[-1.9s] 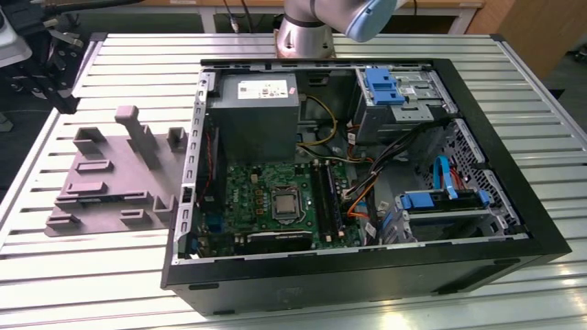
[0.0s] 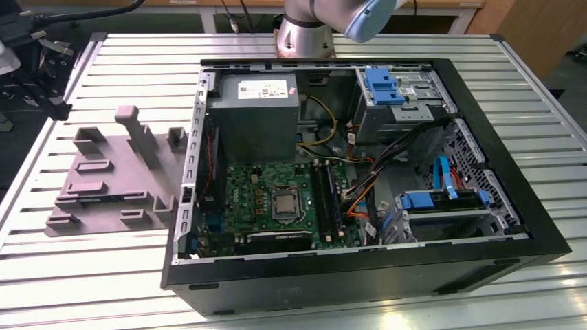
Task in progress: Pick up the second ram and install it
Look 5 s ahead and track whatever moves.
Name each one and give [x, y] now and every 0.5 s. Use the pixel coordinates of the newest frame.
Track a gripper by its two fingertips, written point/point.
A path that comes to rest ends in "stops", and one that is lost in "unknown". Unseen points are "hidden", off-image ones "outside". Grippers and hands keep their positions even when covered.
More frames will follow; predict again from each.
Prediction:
gripper: [64, 122]/[64, 122] [62, 123]/[62, 123] [61, 125]/[60, 125] [59, 126]/[59, 126] [58, 127]/[57, 127] [55, 129]/[55, 129] [54, 131]/[54, 131] [55, 133]/[55, 133] [57, 136]/[57, 136] [59, 138]/[58, 138] [60, 141]/[60, 141]

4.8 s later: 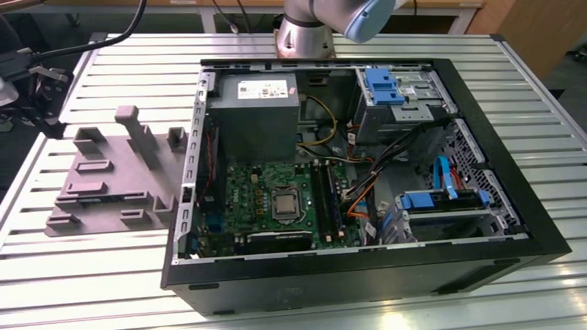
gripper: [60, 140]/[59, 140] [61, 142]/[61, 142] [63, 144]/[62, 144] [64, 146]/[63, 146] [65, 147]/[64, 147] stops

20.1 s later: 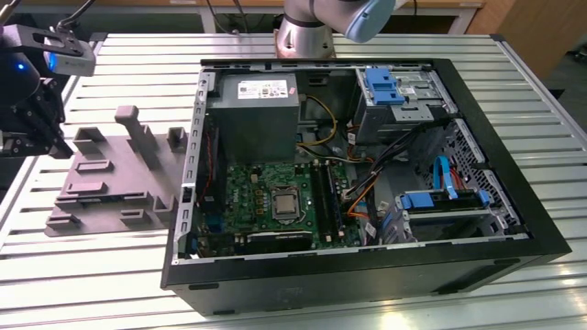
gripper: [66, 162]/[66, 162] [67, 164]/[67, 164] [68, 166]/[68, 166] [70, 168]/[70, 168] [71, 170]/[71, 170] [72, 172]/[72, 172] [73, 173]/[73, 173] [74, 174]/[74, 174] stops

